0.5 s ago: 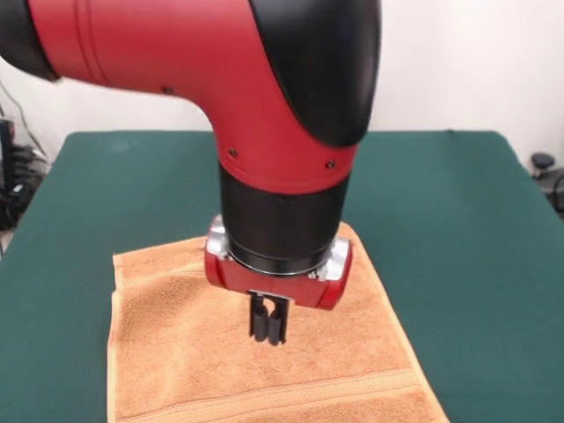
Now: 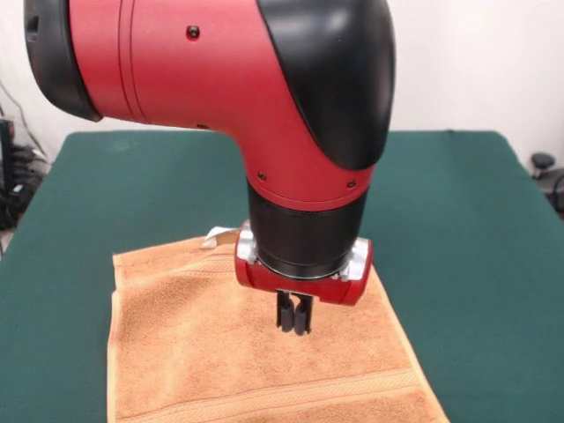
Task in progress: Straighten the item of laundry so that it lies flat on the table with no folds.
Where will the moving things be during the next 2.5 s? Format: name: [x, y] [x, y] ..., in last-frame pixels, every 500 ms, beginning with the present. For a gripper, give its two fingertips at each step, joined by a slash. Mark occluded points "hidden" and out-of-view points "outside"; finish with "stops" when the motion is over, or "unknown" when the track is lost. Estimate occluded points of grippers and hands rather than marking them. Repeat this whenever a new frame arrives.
gripper: [298, 332]/[298, 332] [309, 331]/[309, 331] [312, 320]/[312, 320] [285, 298]/[285, 298] [279, 300]/[279, 300] [264, 310]/[264, 310]

